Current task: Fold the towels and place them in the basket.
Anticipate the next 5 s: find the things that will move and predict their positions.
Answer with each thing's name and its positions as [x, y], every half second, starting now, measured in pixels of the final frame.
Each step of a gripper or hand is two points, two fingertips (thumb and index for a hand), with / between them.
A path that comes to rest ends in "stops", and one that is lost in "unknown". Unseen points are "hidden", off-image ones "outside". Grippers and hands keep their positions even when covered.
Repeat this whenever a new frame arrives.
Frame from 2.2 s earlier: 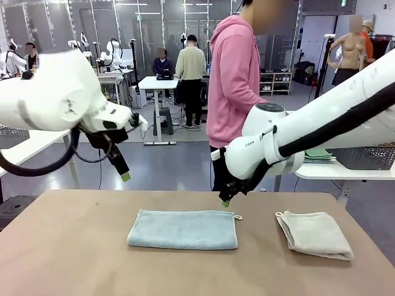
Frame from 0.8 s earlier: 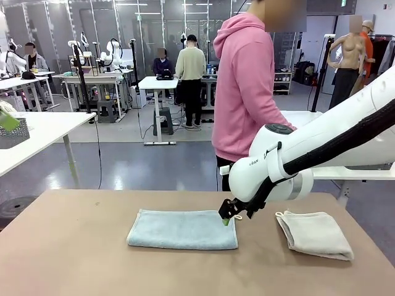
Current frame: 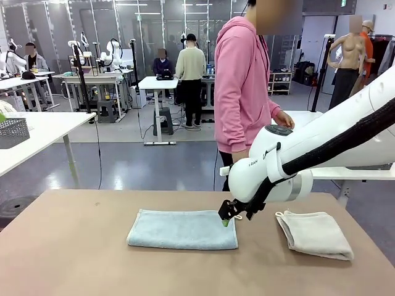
light blue towel: [184, 230] [184, 230] [184, 230] [184, 230] [184, 230] [187, 230] [198, 231] [223, 233] [236, 234] [231, 235] [226, 235]
dark perforated basket: [364, 154] [364, 154] [364, 154] [346, 142] hidden hidden [307, 125] hidden hidden hidden hidden
hand on the right: [288, 128]/[293, 129] [306, 122]/[314, 120] [318, 122]/[327, 120] [308, 119]/[316, 118] [291, 117]/[300, 113] [293, 113]/[301, 112] [295, 112]/[302, 111] outside outside outside outside
robot's right gripper: [248, 219]/[225, 224] [246, 224]/[224, 224] [245, 228]/[222, 227] [242, 233]/[221, 231] [235, 230]/[224, 230] [228, 230]/[228, 230] [248, 229]/[248, 229] [276, 205]/[276, 205] [241, 210]/[241, 210] [218, 217]/[218, 217] [211, 224]/[202, 224]

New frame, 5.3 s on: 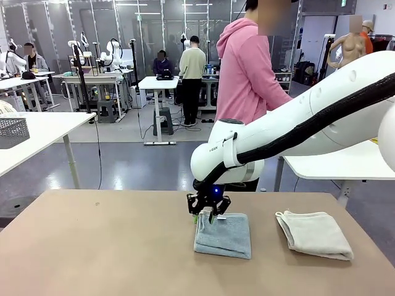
light blue towel: [223, 235] [223, 235] [223, 235] [223, 235] [223, 235] [223, 235] [223, 235] [223, 235] [220, 234] [217, 234] [213, 234]
hand on the left: outside outside outside outside outside outside outside [199, 174]/[196, 176] [191, 178]/[187, 179] [182, 181]/[178, 182] [188, 183]/[184, 184]
hand on the right: outside outside outside outside outside outside outside [257, 164]/[258, 167] [252, 170]/[253, 173] [247, 175]/[249, 179] [256, 182]/[258, 185]
robot's right gripper: [209, 223]/[196, 222] [214, 217]/[192, 215] [213, 219]/[191, 217] [213, 219]/[191, 217] [219, 213]/[197, 210] [252, 223]/[231, 213] [259, 236]/[242, 223] [253, 239]/[237, 225] [244, 239]/[233, 229] [235, 236]/[232, 233] [230, 233]/[230, 233]

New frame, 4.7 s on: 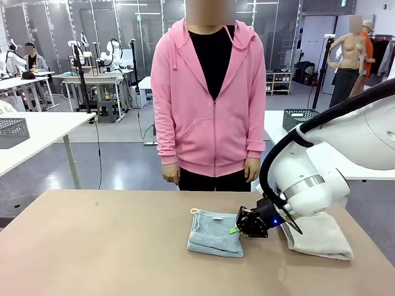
light blue towel: [215, 234] [211, 234] [212, 234] [235, 219] [258, 204] [281, 199] [305, 207] [317, 215] [321, 222] [325, 229] [325, 229]
hand on the left: [178, 183]/[175, 184] [194, 183]/[190, 184] [200, 183]/[196, 183] [196, 182]/[192, 183] [192, 182]/[189, 183] [190, 182]/[187, 183] [191, 182]/[187, 183] [192, 182]/[188, 183] [193, 182]/[189, 183] [194, 182]/[191, 183] [198, 181]/[194, 182]
hand on the right: [246, 178]/[247, 182] [263, 184]/[265, 187] [266, 184]/[268, 187] [262, 180]/[264, 184] [259, 177]/[261, 181] [257, 176]/[258, 181] [257, 180]/[258, 185] [258, 181]/[258, 186] [259, 182]/[259, 187] [260, 182]/[260, 187] [263, 185]/[263, 189]
robot's right gripper: [232, 234]/[232, 234] [228, 234]/[228, 234] [229, 233]/[229, 233] [237, 215]/[236, 214] [264, 191]/[264, 191] [291, 182]/[290, 182] [317, 190]/[317, 190] [323, 201]/[318, 200] [338, 202]/[323, 201] [348, 203]/[322, 202] [350, 202]/[324, 201]

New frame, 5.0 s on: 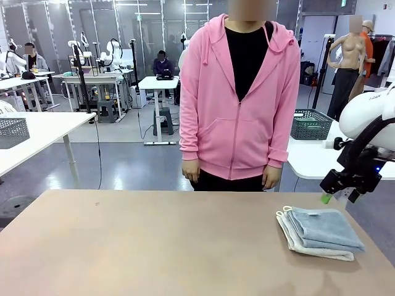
light blue towel: [325, 229] [325, 229] [325, 229] [325, 229] [325, 229] [325, 229] [324, 228] [319, 226] [312, 226] [281, 162] [289, 120]
cream towel: [315, 235] [315, 235] [315, 235] [315, 235] [315, 235] [315, 235] [314, 234] [312, 233] [307, 232] [282, 168] [293, 125]
hand on the left: [198, 181]/[194, 182] [206, 182]/[202, 183] [212, 183]/[208, 184] [211, 182]/[208, 184] [211, 182]/[207, 183] [209, 179]/[206, 181] [207, 172]/[203, 175] [204, 168]/[201, 171] [201, 170]/[197, 173] [182, 194]/[177, 199] [204, 192]/[199, 196]
hand on the right: [263, 185]/[263, 189] [268, 187]/[269, 192] [272, 189]/[273, 193] [272, 189]/[275, 193] [273, 190]/[276, 194] [301, 197]/[307, 203] [339, 212]/[350, 217] [328, 220]/[343, 220] [313, 218]/[327, 219] [283, 150]/[289, 150] [284, 114]/[288, 113]
robot's right gripper: [350, 202]/[324, 201] [349, 202]/[324, 201] [349, 202]/[324, 201] [349, 202]/[324, 201] [352, 171]/[328, 172] [380, 104]/[361, 107] [388, 68]/[377, 72] outside/[388, 73] stops

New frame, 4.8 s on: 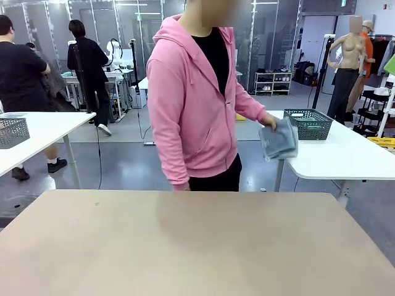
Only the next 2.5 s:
light blue towel: [278, 138] [307, 93] [309, 119] stops
cream towel: [281, 142] [310, 101] [308, 123] stops
hand on the left: [190, 195]/[186, 200] [225, 186]/[219, 191] [256, 157]/[251, 162] [257, 164]/[253, 169] [259, 170]/[254, 176] [260, 176]/[256, 183]
hand on the right: [273, 129]/[280, 126] [299, 91]/[302, 93] [301, 118]/[304, 118] outside outside outside

